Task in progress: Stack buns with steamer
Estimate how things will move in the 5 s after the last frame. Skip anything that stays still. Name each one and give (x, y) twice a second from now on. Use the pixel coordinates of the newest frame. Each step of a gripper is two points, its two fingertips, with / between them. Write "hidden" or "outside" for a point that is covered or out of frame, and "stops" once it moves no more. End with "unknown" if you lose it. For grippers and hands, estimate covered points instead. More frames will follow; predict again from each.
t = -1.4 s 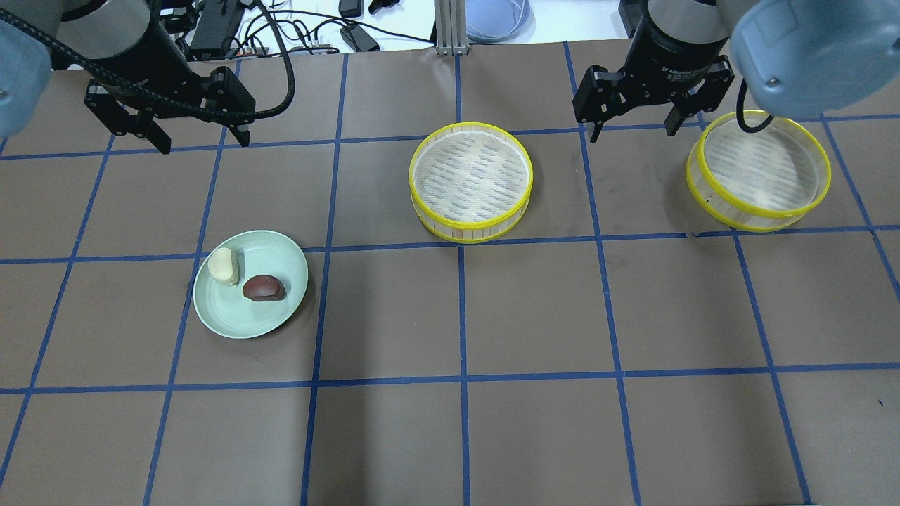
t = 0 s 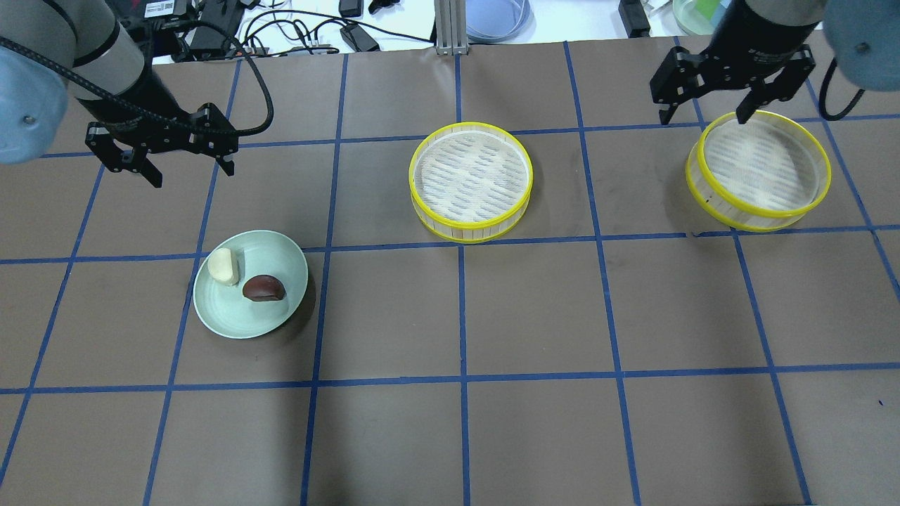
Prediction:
white bun: (224, 266) (224, 266) (224, 266) (224, 266) (226, 267) (217, 256) (219, 223) (256, 187) (353, 152) (426, 145) (452, 159)
brown bun: (263, 288) (263, 288) (263, 288) (263, 288) (261, 282) (256, 243) stops
yellow-rimmed steamer basket: (758, 170) (758, 170) (758, 170) (758, 170) (758, 170) (758, 170) (758, 170) (758, 170) (757, 169) (763, 162) (752, 148)
robot's left gripper: (165, 182)/(231, 171) (184, 214)/(241, 202) (182, 248)/(234, 236) (201, 261)/(246, 250) (223, 264)/(235, 261) (216, 250)/(218, 250) (199, 226)/(201, 225) (249, 173)/(251, 173) (347, 136)/(349, 135) (424, 133)/(425, 132) (443, 144)/(455, 136)
robot's right gripper: (662, 121)/(733, 120) (747, 113)/(815, 111) (807, 127)/(869, 124) (813, 154)/(865, 153) (804, 163)/(844, 161) (808, 167)/(832, 166) (808, 167)/(831, 166) (811, 167)/(827, 166) (817, 165)/(823, 165) (827, 158)/(831, 158) (822, 148)/(827, 148)

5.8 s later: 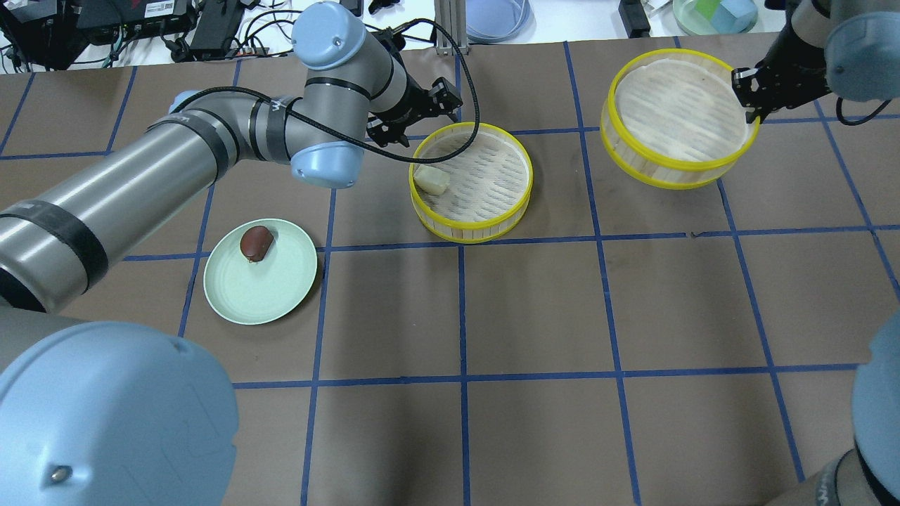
brown bun: (256, 243) (256, 243) (256, 243) (256, 243) (255, 243) (252, 238) (242, 219) (233, 202) (222, 197) (239, 182) (242, 175)
yellow-rimmed steamer basket: (681, 118) (609, 112) (535, 128) (477, 146) (471, 154) stops
robot's left gripper: (408, 141)/(451, 117) (296, 153)/(345, 141) (233, 192)/(282, 200) (221, 220)/(263, 236) (229, 229)/(268, 242) (245, 236)/(277, 245) (252, 229)/(260, 231) (231, 197)/(237, 199) (227, 188)/(232, 189) (236, 176)/(242, 177) (239, 170)/(244, 170)
robot's right gripper: (750, 119)/(755, 119) (663, 120)/(668, 121) (573, 141)/(577, 143) (543, 160)/(547, 161) (536, 164)/(540, 165) (531, 166)/(535, 167) stops

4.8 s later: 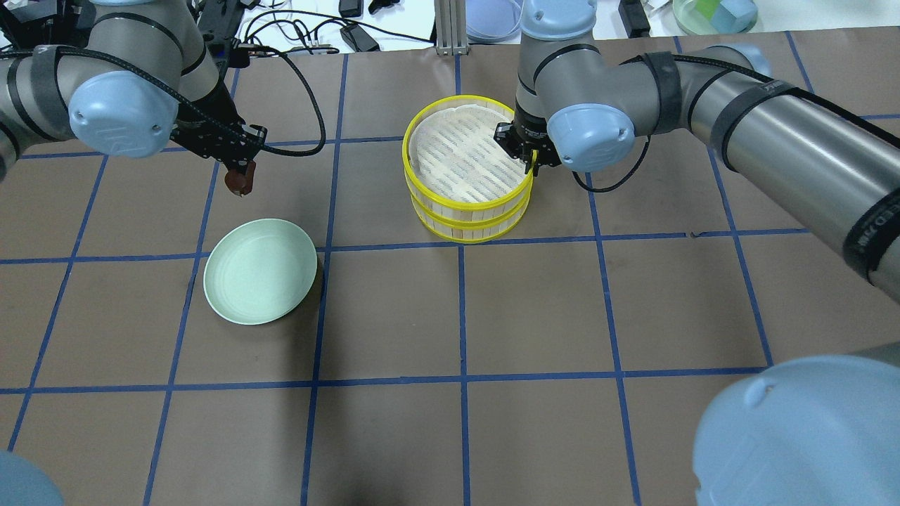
brown bun: (240, 177) (246, 172) (261, 168) (278, 164) (320, 153) (399, 132) (438, 124) (473, 115) (466, 139) (436, 141) (437, 141)
robot's left gripper: (238, 171)/(243, 172) (242, 166)/(248, 166) (252, 163)/(258, 163) (266, 162)/(271, 161) (315, 142)/(320, 140) (400, 123)/(404, 120) (439, 124)/(448, 117) (438, 132)/(472, 101) (431, 131)/(472, 97) (369, 130)/(419, 108) (245, 118)/(304, 107)
robot's right gripper: (530, 170)/(535, 171) (530, 170)/(536, 172) (530, 169)/(538, 171) (519, 160)/(549, 167) (547, 134)/(590, 141) (602, 149)/(675, 143) (598, 151)/(670, 143) (594, 143)/(665, 136) (594, 145)/(665, 138) (594, 144)/(666, 137) (598, 139)/(671, 131)

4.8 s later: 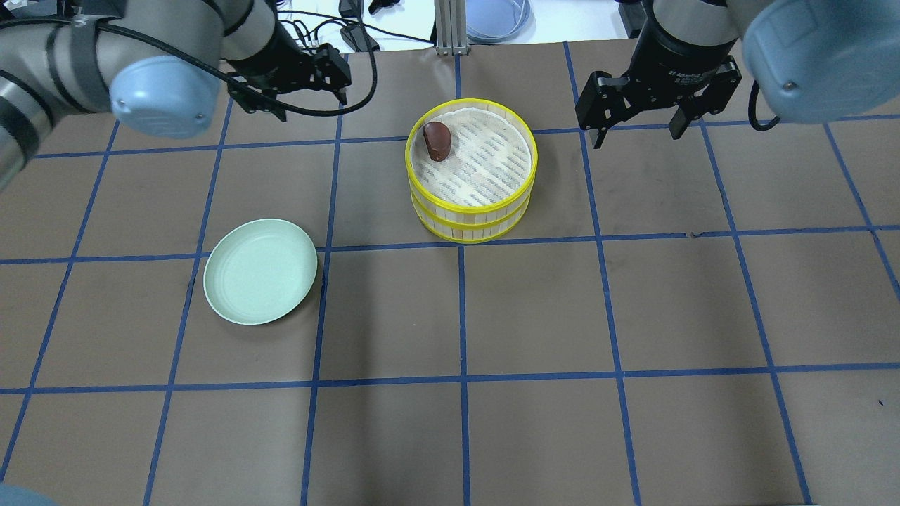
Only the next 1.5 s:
robot's left gripper: (287, 116)/(341, 101) (190, 135)/(257, 133) (168, 145)/(242, 144) (169, 148)/(244, 147)
robot's right gripper: (597, 142)/(669, 134) (610, 128)/(685, 117) (602, 128)/(676, 118) (599, 130)/(672, 120)

